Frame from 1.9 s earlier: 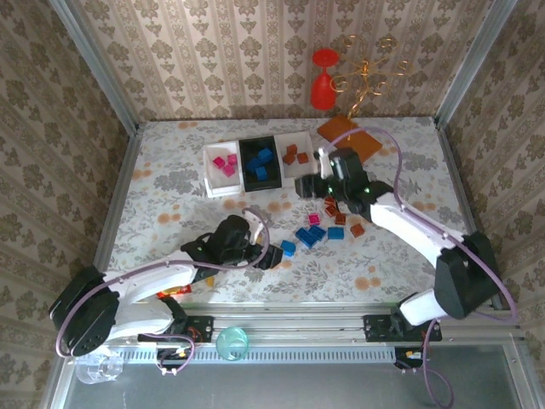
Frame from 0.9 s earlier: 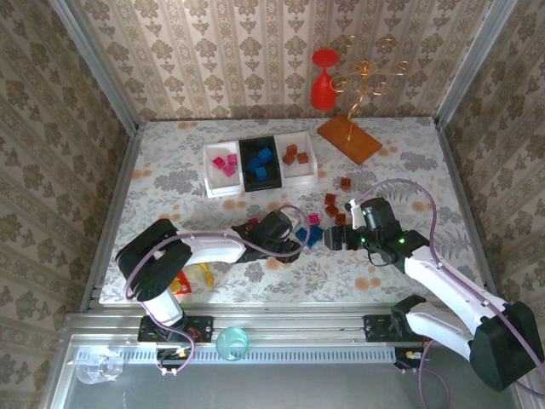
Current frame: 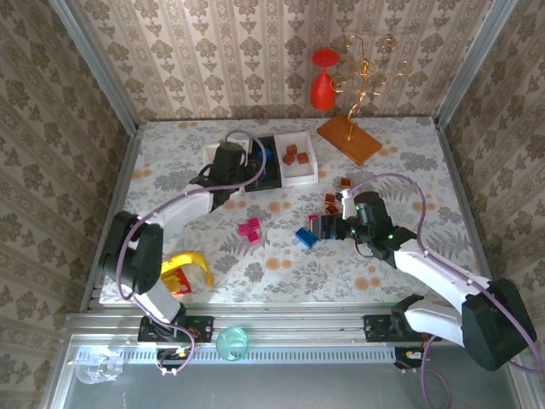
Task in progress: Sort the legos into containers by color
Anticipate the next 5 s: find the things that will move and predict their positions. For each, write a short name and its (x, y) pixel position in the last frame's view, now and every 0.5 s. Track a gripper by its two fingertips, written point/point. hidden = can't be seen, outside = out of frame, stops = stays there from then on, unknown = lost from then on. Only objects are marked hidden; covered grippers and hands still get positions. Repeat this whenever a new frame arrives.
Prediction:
long blue lego brick: (306, 238) (306, 238) (306, 238) (306, 238) hidden hidden hidden hidden (255, 155) stops
blue lego brick: hidden hidden (317, 232) hidden hidden hidden hidden (303, 222) stops
robot's left gripper: (248, 166)/(260, 166) (250, 145)/(262, 146) (242, 147)/(261, 149) (234, 177)/(253, 179) (229, 184)/(248, 187) (209, 191)/(228, 190) (206, 193)/(226, 192) (209, 204)/(229, 204) (229, 231)/(247, 232) (231, 231)/(246, 232) (235, 227)/(251, 228)
robot's right gripper: (313, 222)/(332, 219) (305, 225)/(325, 221) (303, 242)/(323, 236) (303, 247)/(320, 241) (297, 240)/(307, 236) (269, 221)/(276, 217) (252, 166)/(260, 165) (254, 155)/(270, 152) (281, 190)/(300, 184) (282, 194)/(302, 188) (284, 198)/(304, 192)

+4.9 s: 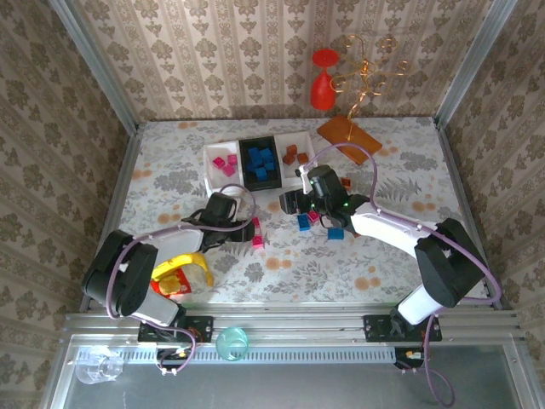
pink lego brick: (254, 222) (254, 221) (254, 221) (254, 221) (254, 221) (254, 221) hidden hidden hidden hidden (217, 172)
robot's left gripper: (235, 228)/(251, 229) (234, 226)/(248, 227) (233, 223)/(241, 223) (206, 184)/(214, 182) (212, 156)/(221, 155) (214, 166)/(233, 165) (241, 213)/(263, 217) (250, 219)/(265, 222) (244, 215)/(253, 216) (210, 168)/(219, 167) (210, 154)/(226, 153)
robot's right gripper: (284, 198)/(304, 192) (284, 199)/(304, 193) (281, 206)/(300, 199) (260, 221)/(275, 209) (261, 219)/(279, 209) (277, 222)/(296, 212) (290, 225)/(312, 214) (288, 227)/(309, 215) (288, 229)/(309, 217) (280, 230)/(301, 218) (278, 229)/(300, 218)

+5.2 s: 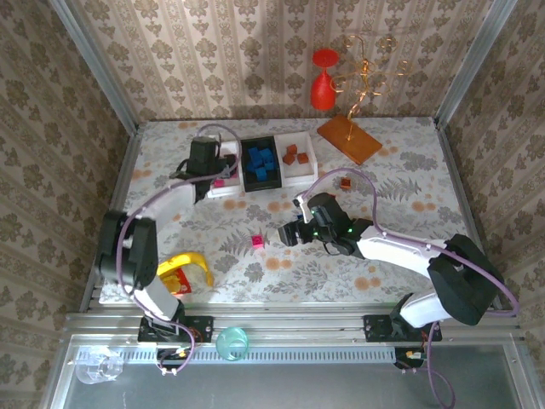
pink lego brick: (257, 242) hidden hidden hidden hidden hidden hidden hidden (233, 179) stops
robot's left gripper: (211, 161)/(230, 160) (242, 218)/(264, 222) (248, 240)/(269, 244) (256, 236)/(267, 238) (245, 216)/(254, 216) (216, 162)/(224, 160) (213, 155)/(228, 153) (229, 175)/(248, 176) (233, 191)/(251, 193) (220, 195)/(240, 197) (214, 197)/(234, 198)
robot's right gripper: (282, 230)/(304, 220) (299, 218)/(325, 207) (307, 213)/(335, 203) (307, 217)/(334, 206) (294, 230)/(317, 216) (292, 223)/(317, 211) (302, 223)/(329, 215) (298, 238)/(317, 231) (296, 226)/(310, 222) (289, 221)/(297, 218) (259, 176)/(267, 174)

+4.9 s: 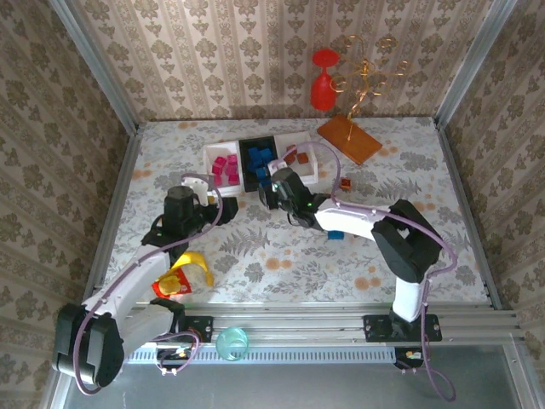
pink lego brick: hidden (313, 215) hidden hidden hidden hidden hidden hidden (223, 174) stops
robot's left gripper: (214, 198)/(234, 199) (214, 197)/(234, 198) (218, 197)/(238, 199) (249, 202)/(267, 209) (244, 199)/(262, 203) (237, 197)/(256, 200) (202, 194)/(223, 192) (192, 196)/(213, 192) (194, 196)/(215, 192) (227, 199)/(246, 200) (259, 201)/(276, 209)
robot's right gripper: (265, 189)/(273, 187) (254, 159)/(264, 158) (268, 164)/(281, 163) (303, 207)/(323, 203) (298, 210)/(318, 204) (297, 225)/(310, 219) (260, 210)/(268, 206) (220, 170)/(228, 167) (229, 162)/(242, 158) (277, 187)/(296, 181) (319, 226)/(343, 222)

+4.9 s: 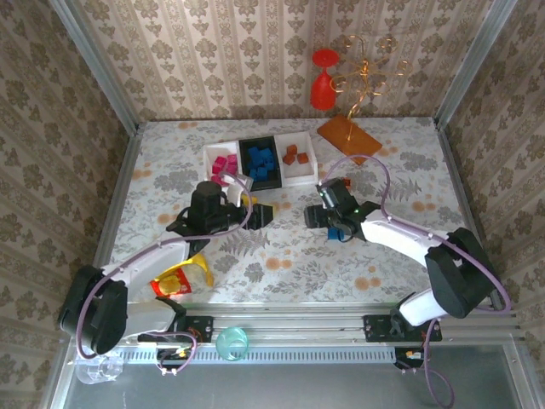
blue lego brick: (336, 233) hidden hidden hidden (257, 169) stops
robot's left gripper: (257, 200)/(274, 208) (264, 203)/(280, 213) (261, 202)/(279, 212) (219, 195)/(240, 195) (219, 195)/(240, 194) (221, 196)/(241, 195) (245, 200)/(263, 204) (267, 203)/(282, 211) (266, 203)/(282, 212) (265, 204)/(281, 212) (252, 197)/(270, 203)
robot's right gripper: (311, 215)/(333, 211) (323, 233)/(347, 231) (322, 230)/(336, 229) (271, 193)/(283, 191) (256, 157)/(269, 155) (259, 155)/(278, 151) (306, 187)/(329, 184) (318, 205)/(340, 204) (312, 213)/(326, 211) (313, 215)/(323, 213) (303, 196)/(311, 195)

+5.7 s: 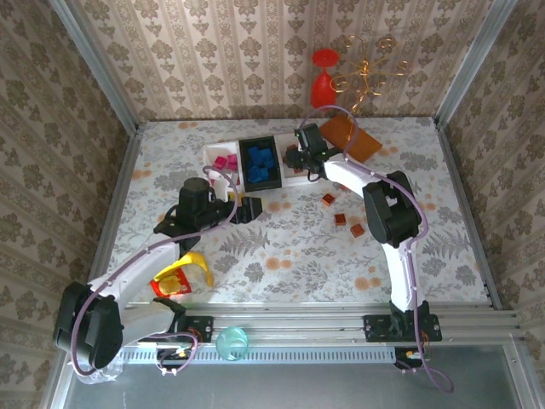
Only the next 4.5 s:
brown lego brick: (328, 199) hidden hidden (328, 199) hidden hidden hidden (298, 168) stops
robot's left gripper: (243, 196)/(262, 200) (267, 198)/(284, 207) (273, 204)/(289, 213) (273, 203)/(289, 213) (265, 199)/(282, 209) (245, 194)/(265, 201) (247, 193)/(267, 201) (262, 201)/(281, 212) (262, 201)/(281, 212) (258, 199)/(277, 210)
robot's right gripper: (291, 157)/(303, 156) (310, 169)/(329, 167) (316, 197)/(338, 194) (313, 203)/(328, 200) (306, 200)/(315, 198) (288, 160)/(298, 159) (294, 162)/(313, 160) (339, 174)/(360, 176) (339, 183)/(350, 184) (324, 169)/(332, 170)

